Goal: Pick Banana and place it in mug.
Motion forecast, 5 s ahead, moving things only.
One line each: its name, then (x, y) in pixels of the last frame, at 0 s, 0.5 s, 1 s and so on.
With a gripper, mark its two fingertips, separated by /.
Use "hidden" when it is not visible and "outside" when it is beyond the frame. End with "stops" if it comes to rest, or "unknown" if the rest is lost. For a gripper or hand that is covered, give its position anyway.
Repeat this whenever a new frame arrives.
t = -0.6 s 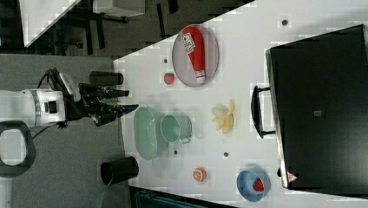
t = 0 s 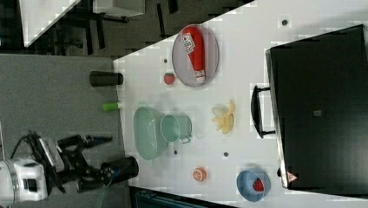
yellow peeled toy banana: (225, 119) (225, 119) (225, 119) (224, 119) (219, 115) (204, 110) (154, 104) (137, 121) (132, 133) (148, 132) (163, 131)
black two-finger gripper: (112, 138)/(119, 171) (165, 125)/(179, 144) (198, 117)/(214, 128) (217, 119)/(231, 126) (218, 119)/(229, 125) (204, 116)/(214, 120) (156, 113)/(167, 117) (138, 129)/(147, 134) (127, 140)/(136, 146) (129, 134)/(139, 144) (130, 129)/(141, 142)

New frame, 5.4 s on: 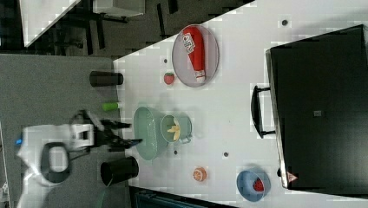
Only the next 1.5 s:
black two-finger gripper: (131, 125)/(143, 140) (130, 124)/(141, 144) (129, 123)/(139, 148) (129, 123)/(139, 150)

